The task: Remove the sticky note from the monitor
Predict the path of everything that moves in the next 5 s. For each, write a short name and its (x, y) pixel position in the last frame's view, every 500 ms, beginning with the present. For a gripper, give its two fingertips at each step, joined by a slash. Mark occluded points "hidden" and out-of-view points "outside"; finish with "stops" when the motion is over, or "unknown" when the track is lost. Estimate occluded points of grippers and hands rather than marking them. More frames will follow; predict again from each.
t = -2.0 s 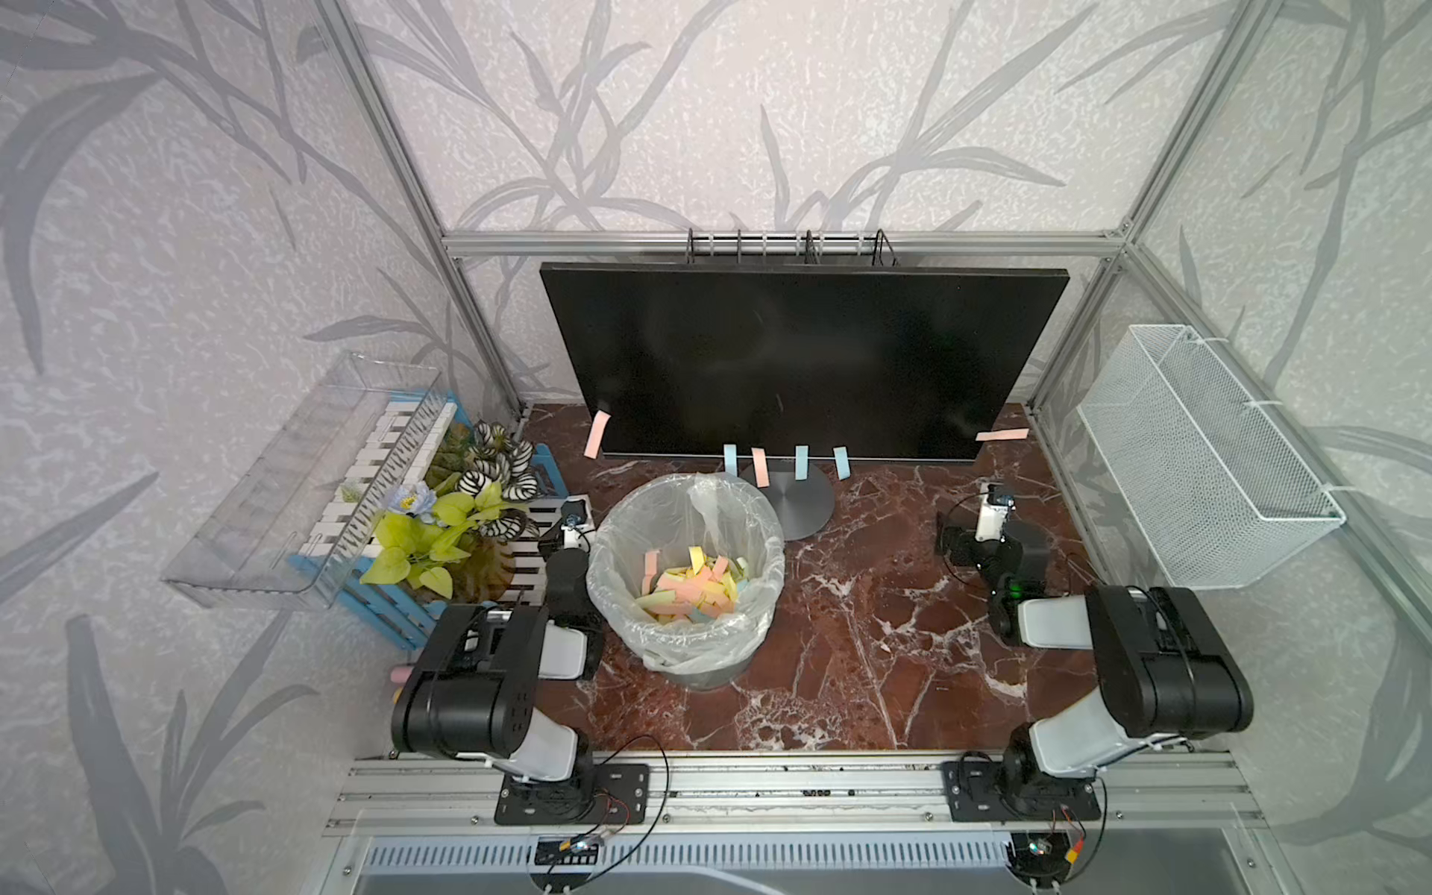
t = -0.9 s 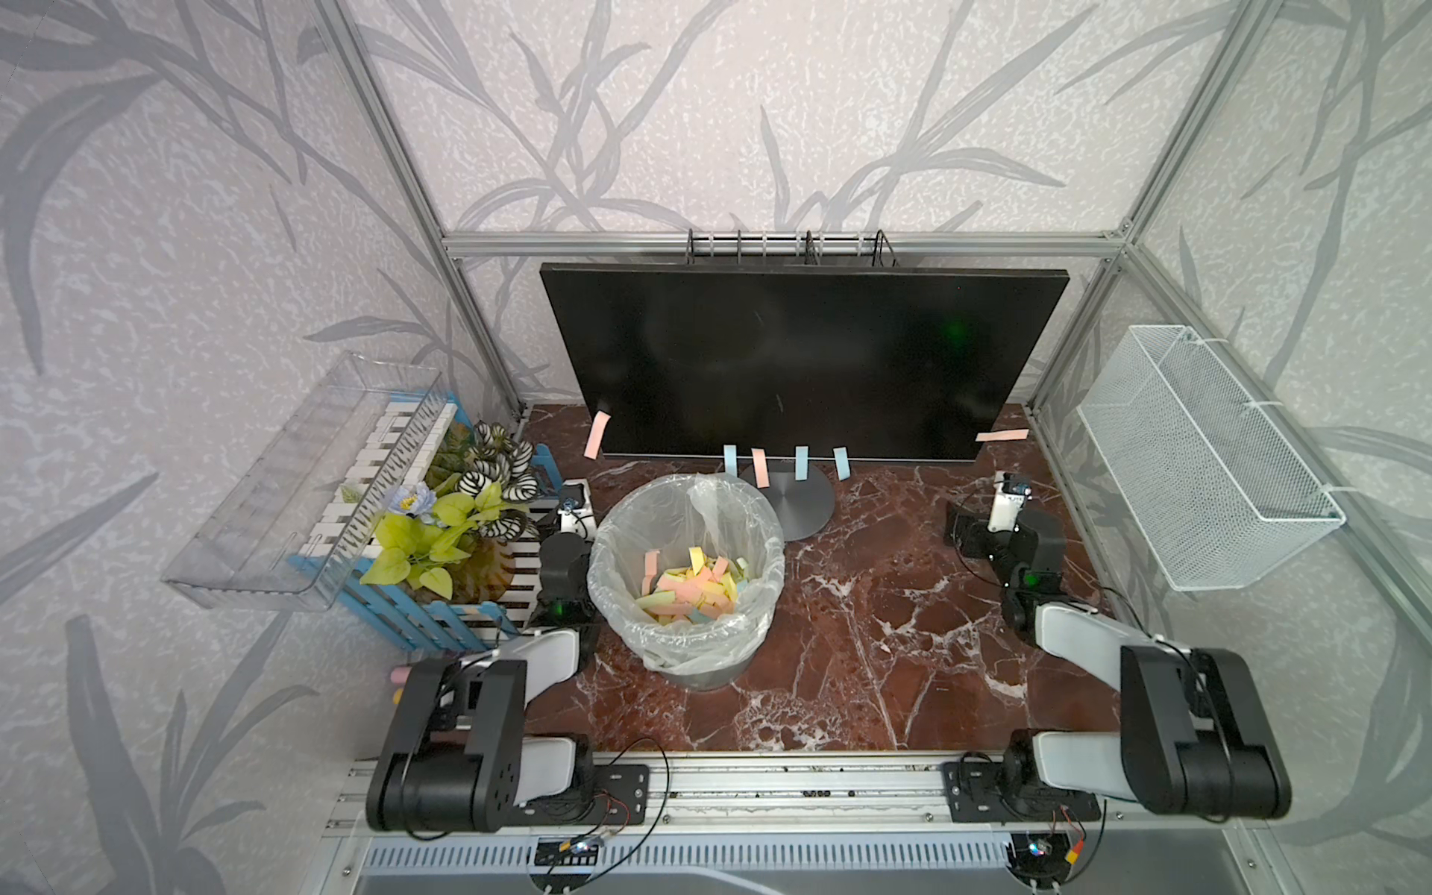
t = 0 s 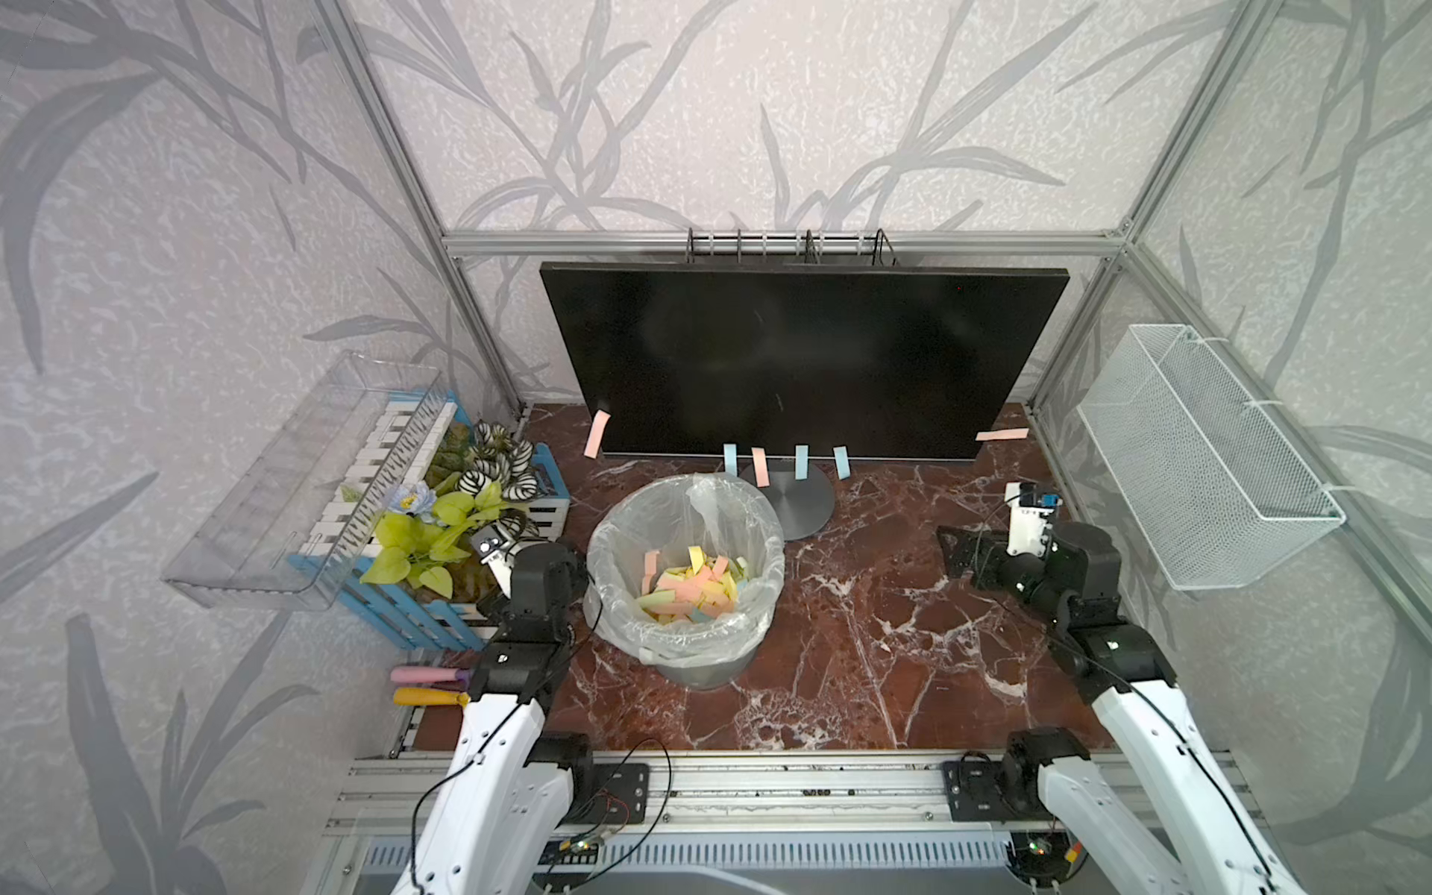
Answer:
pink sticky note: (595, 434) (595, 434) (595, 434) (595, 434) (595, 434) (596, 434) (597, 432) (594, 428) (670, 451) hidden hidden
robot's left gripper: (506, 584)/(562, 542) (503, 534)/(561, 493) (577, 453)/(617, 419) (569, 453)/(594, 420) (576, 458)/(600, 430) (587, 451)/(606, 430) (599, 438)/(600, 436) (593, 438)/(594, 437) (665, 460)/(666, 459) (706, 536)/(714, 535) (686, 487)/(750, 483)
robot's right gripper: (937, 531)/(990, 534) (872, 510)/(920, 505) (811, 487)/(852, 476) (789, 492)/(828, 479) (787, 487)/(826, 475) (783, 485)/(822, 473) (779, 489)/(818, 477) (785, 496)/(831, 483) (817, 477)/(862, 471) (848, 467)/(893, 476) (935, 440)/(971, 467)

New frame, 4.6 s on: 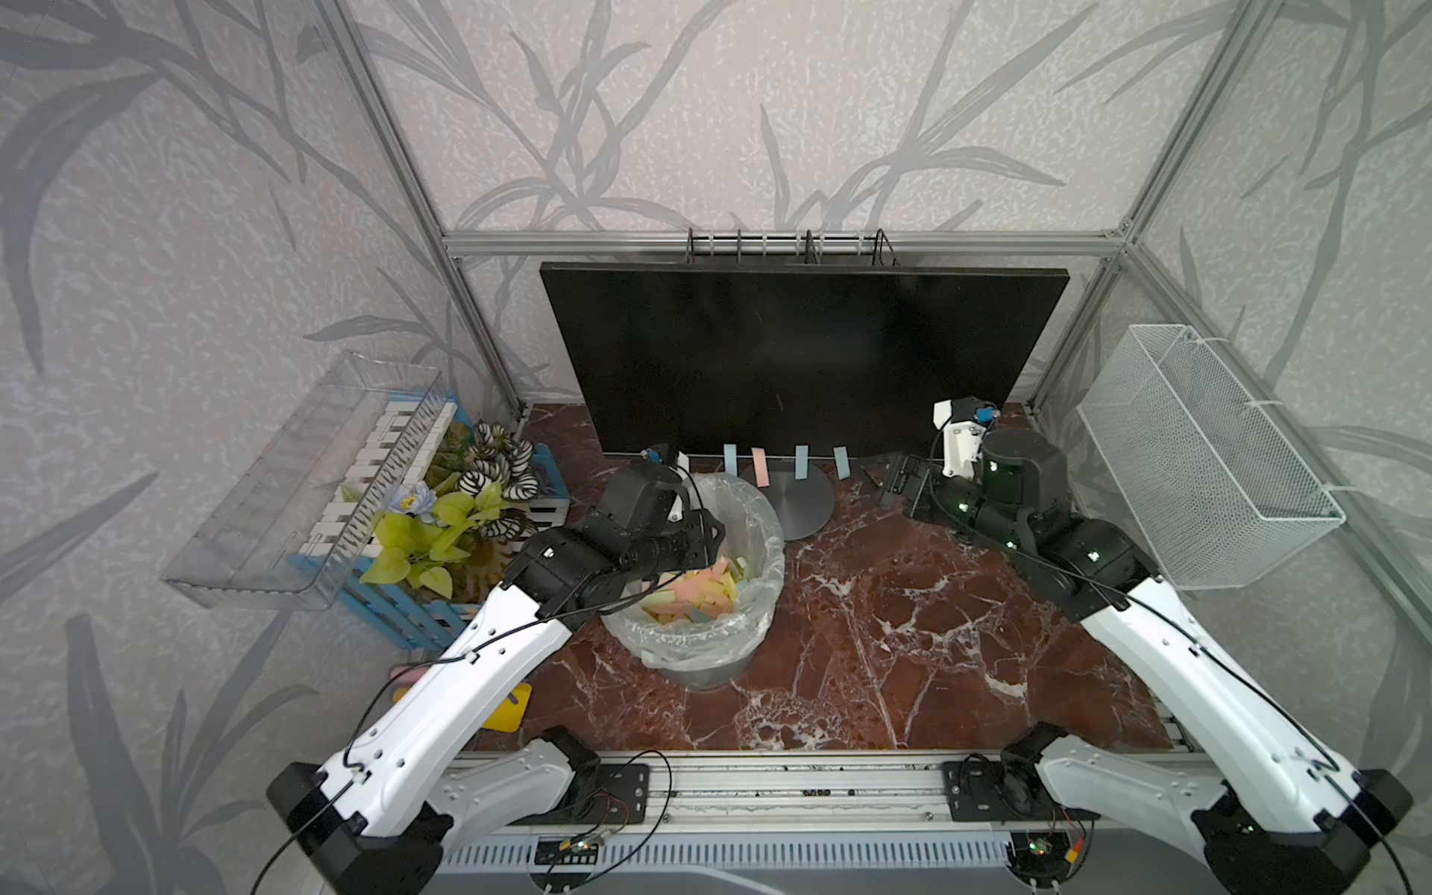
pink sticky note: hidden hidden (1002, 434) (1002, 434) (1002, 434) (1002, 434) (999, 442) (960, 469) (893, 502) hidden hidden
robot's left gripper: (699, 534)/(723, 531) (690, 478)/(753, 474) (743, 435)/(800, 432) (762, 425)/(815, 422) (773, 428)/(823, 426) (775, 432)/(826, 430) (776, 432)/(826, 430) (771, 438)/(821, 435) (713, 433)/(767, 423) (604, 389)/(658, 361) (595, 388)/(649, 360)
robot's right gripper: (857, 464)/(901, 476) (959, 436)/(993, 466) (1039, 448)/(1060, 490) (1045, 429)/(1046, 469) (1004, 421)/(1008, 460) (1007, 419)/(1011, 449) (1009, 433)/(1009, 434) (1018, 442)/(1019, 444) (893, 469)/(894, 470) (699, 503)/(700, 502) (646, 534)/(681, 503)

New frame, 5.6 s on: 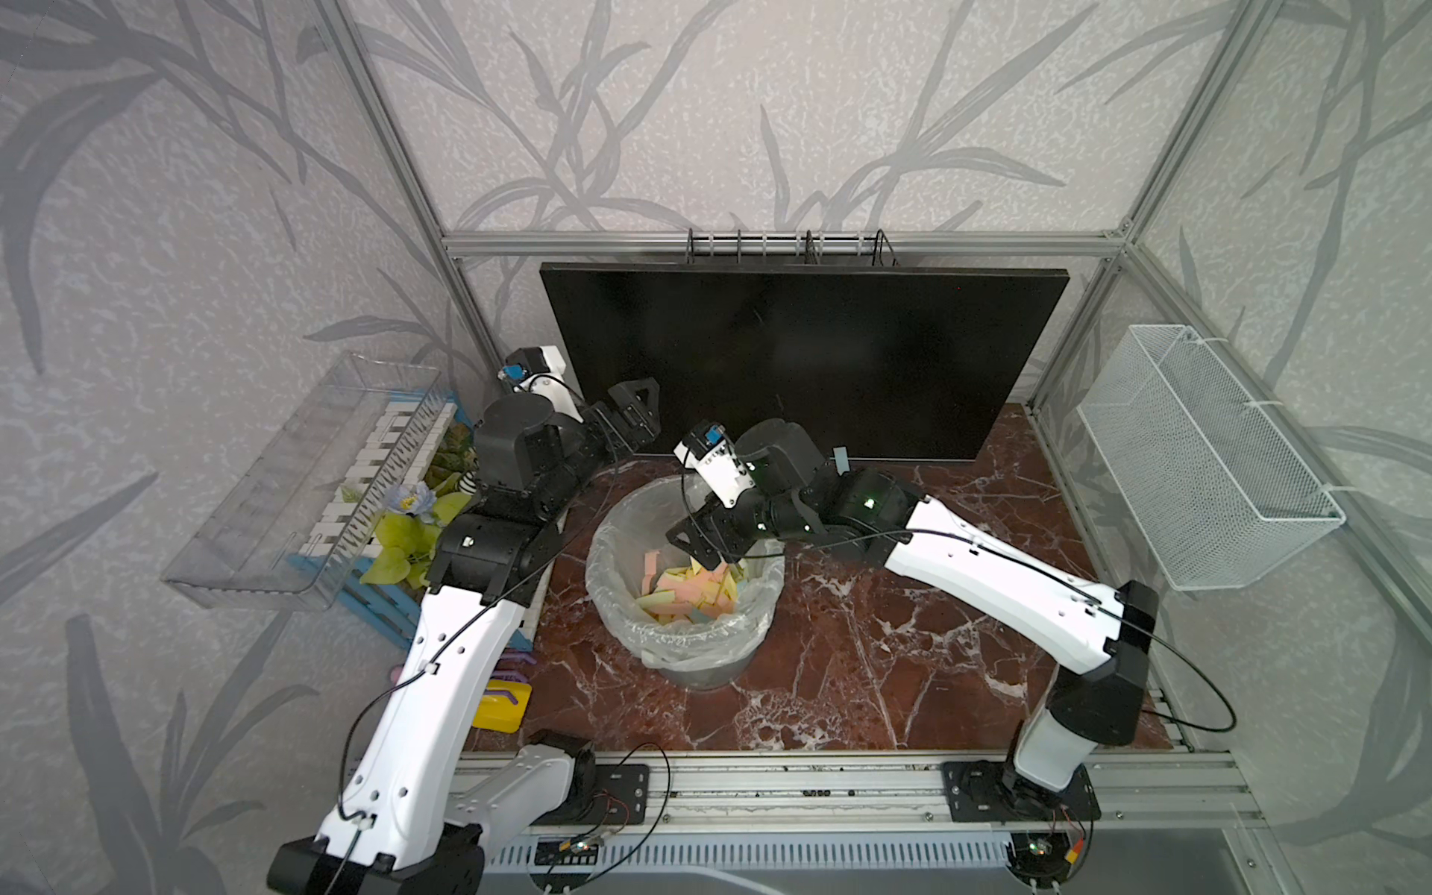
robot's left gripper: (601, 411)/(654, 384) (607, 427)/(658, 401) (615, 427)/(666, 403) (652, 427)/(699, 410) (679, 432)/(725, 418) (681, 433)/(727, 419) (683, 434)/(729, 420) (683, 434)/(729, 420) (682, 433)/(728, 420) (681, 433)/(728, 420) (670, 428)/(718, 415)
robot's right gripper: (669, 537)/(707, 501) (712, 546)/(752, 506) (819, 512)/(862, 498) (870, 516)/(896, 524) (852, 502)/(864, 511) (844, 480)/(855, 486) (838, 476)/(849, 481) (839, 475)/(846, 478) (842, 475)/(843, 476) (845, 490)/(846, 490) (831, 488)/(831, 488)

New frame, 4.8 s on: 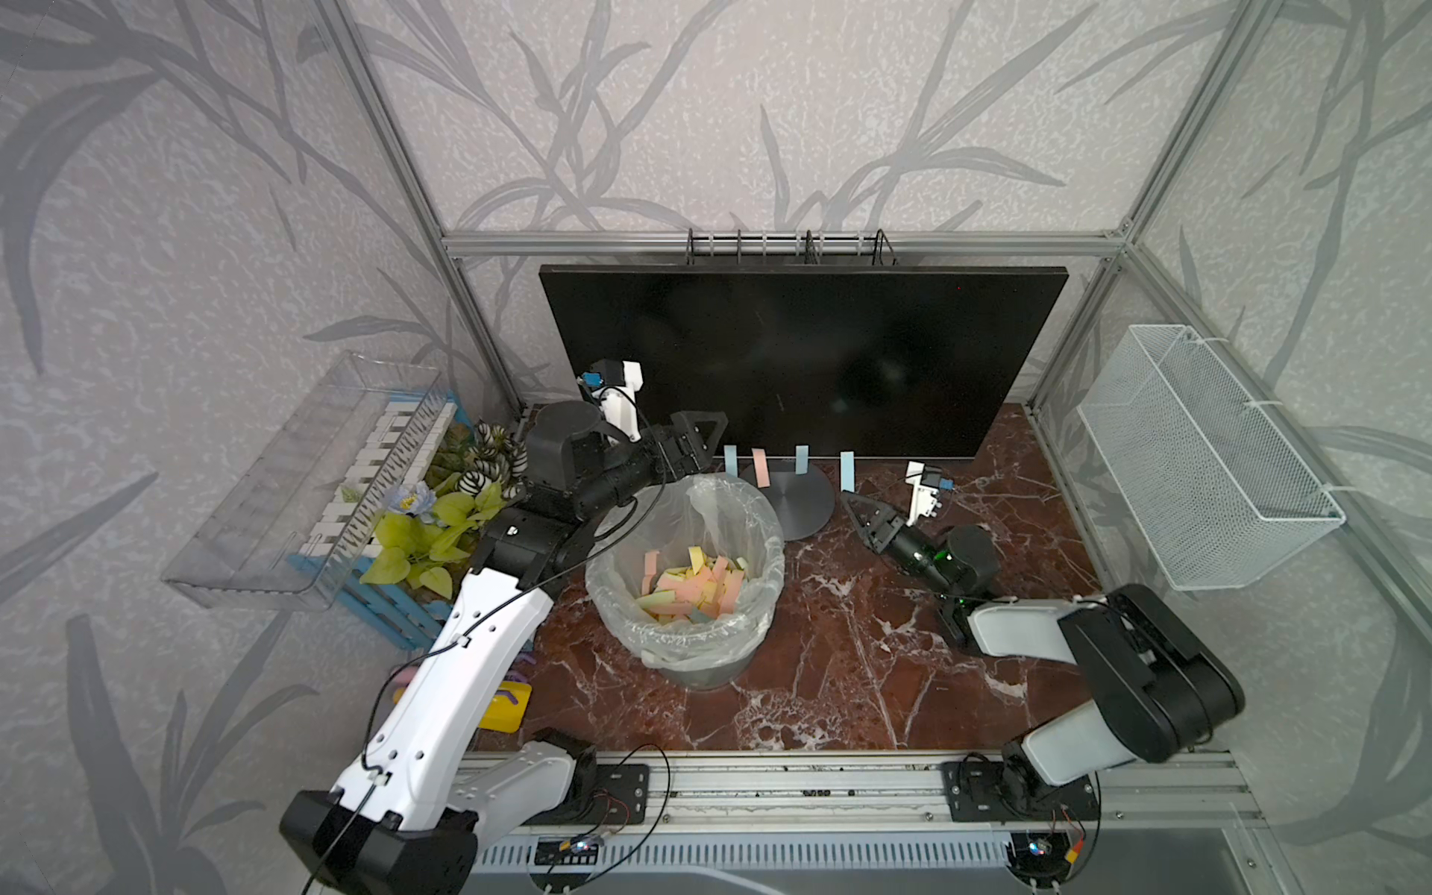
blue sticky note: (848, 472) (771, 464) (687, 562) hidden (741, 597) stops
blue sticky note: (801, 459) (801, 459) (801, 459) (801, 459) (801, 459) (801, 459) (801, 459) (801, 459) (801, 459) (814, 477) (763, 492)
robot's left gripper: (678, 431)/(725, 419) (636, 427)/(686, 405) (599, 406)/(650, 378) (605, 405)/(654, 378) (618, 406)/(666, 382) (635, 418)/(681, 399) stops
robot's right gripper: (842, 494)/(842, 494) (783, 481)/(784, 480) (707, 580)/(710, 575) (702, 568)/(723, 538) (819, 499)/(848, 490) (817, 508)/(842, 504) (794, 494)/(821, 489) (789, 478)/(817, 474) (791, 468)/(804, 465) (802, 478)/(803, 478) (804, 450)/(805, 450)

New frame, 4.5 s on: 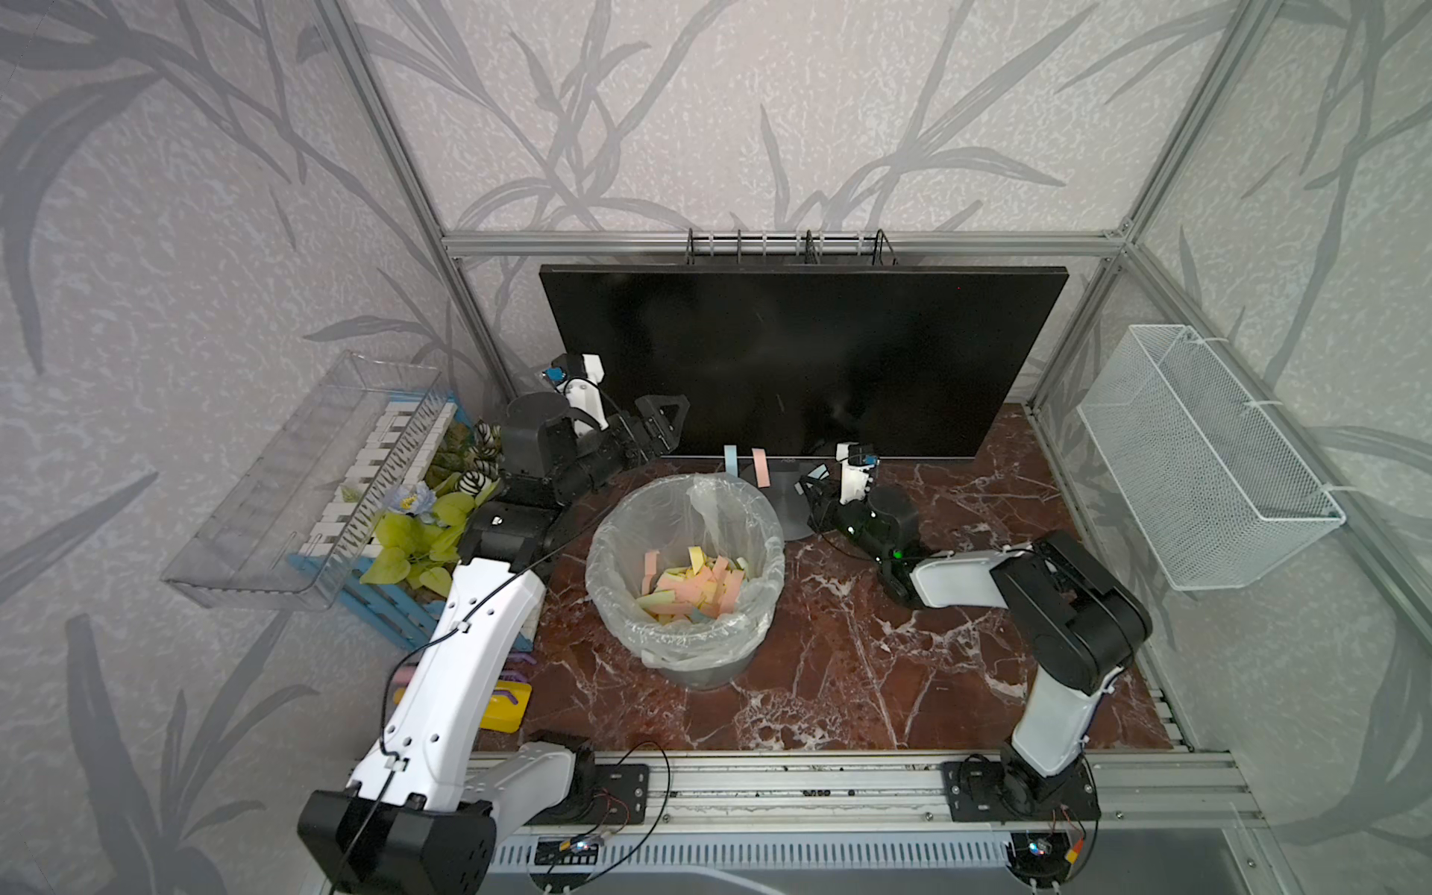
pink sticky note: (691, 591) (691, 591) (691, 591) (691, 591) (691, 591) (705, 585) (733, 586) (762, 587) (811, 593) (855, 599) (864, 600)
pink sticky note: (729, 588) (729, 588) (729, 588) (729, 588) (729, 588) (743, 588) (769, 587) (798, 591) (851, 598) (895, 611) (904, 613)
blue sticky note: (741, 597) (741, 597) (741, 597) (741, 597) (741, 597) (756, 592) (785, 589) (813, 591) (867, 603) (911, 617) (920, 620)
blue sticky note: (814, 477) (763, 492) (712, 506) (696, 502) hidden hidden hidden hidden hidden hidden hidden
bin with plastic liner: (687, 577) (687, 577) (687, 577) (687, 577) (687, 577) (704, 573) (740, 575) (774, 575) (833, 580) (883, 589) (893, 591)
robot's left gripper: (639, 421)/(685, 401) (632, 421)/(677, 401) (597, 418)/(646, 389) (586, 411)/(633, 380) (595, 466)/(644, 440) (637, 501)/(675, 480) (682, 509)/(717, 495) (712, 511)/(744, 497) (777, 511)/(811, 501) (840, 512)/(877, 506) (752, 458)/(795, 448)
robot's right gripper: (802, 478)/(803, 478) (804, 450)/(805, 450) (690, 511)/(696, 504) (666, 537)/(693, 502) (667, 571)/(694, 535) (700, 561)/(729, 528) (698, 557)/(728, 521) (768, 559)/(802, 527) (811, 567)/(848, 537) (867, 569)/(909, 542) (866, 575)/(909, 551)

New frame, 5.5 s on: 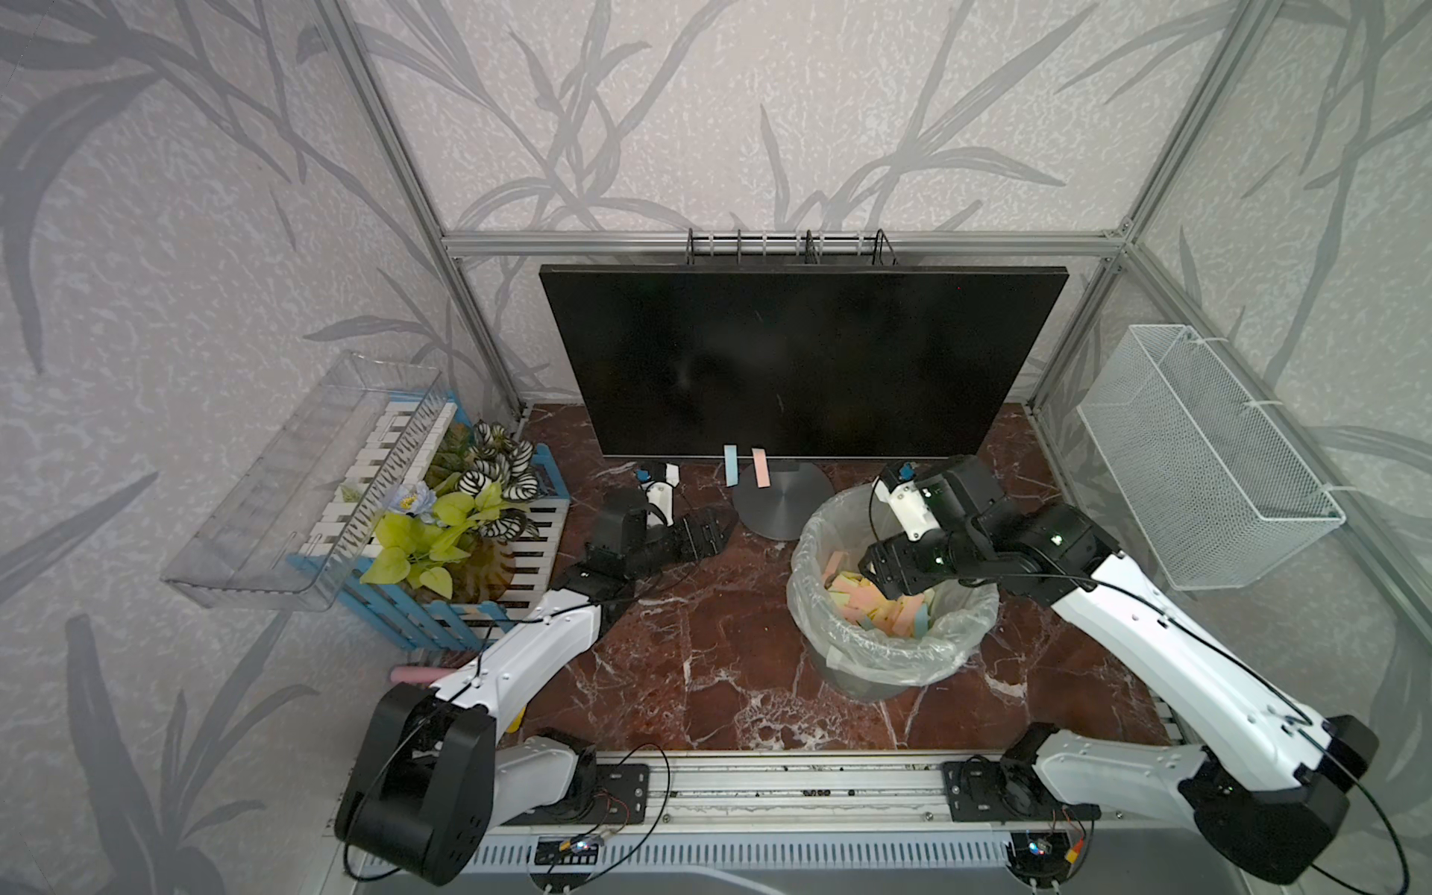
blue sticky note: hidden hidden hidden hidden hidden hidden (980, 492) (988, 494) (983, 493) (945, 491) (904, 480)
blue sticky note: (729, 463) (729, 463) (729, 463) (729, 463) (731, 463) (717, 463) (840, 465) (896, 533) (886, 605) (884, 624) (884, 624)
robot's left gripper: (697, 524)/(738, 517) (709, 505)/(745, 507) (719, 496)/(747, 498) (733, 486)/(747, 488) (740, 487)/(741, 487) (730, 492)/(731, 492) (847, 492)/(849, 492) (886, 557)/(897, 562) (868, 501)/(925, 529) (773, 474)/(821, 481) (823, 482)/(842, 486)
robot's right gripper: (862, 568)/(905, 549) (859, 559)/(903, 541) (860, 562)/(904, 546) (860, 559)/(904, 543) (861, 555)/(905, 540) (862, 546)/(907, 531) (907, 517)/(957, 509) (927, 515)/(977, 508) (923, 515)/(972, 509) (884, 520)/(923, 513) (862, 498)/(882, 491)

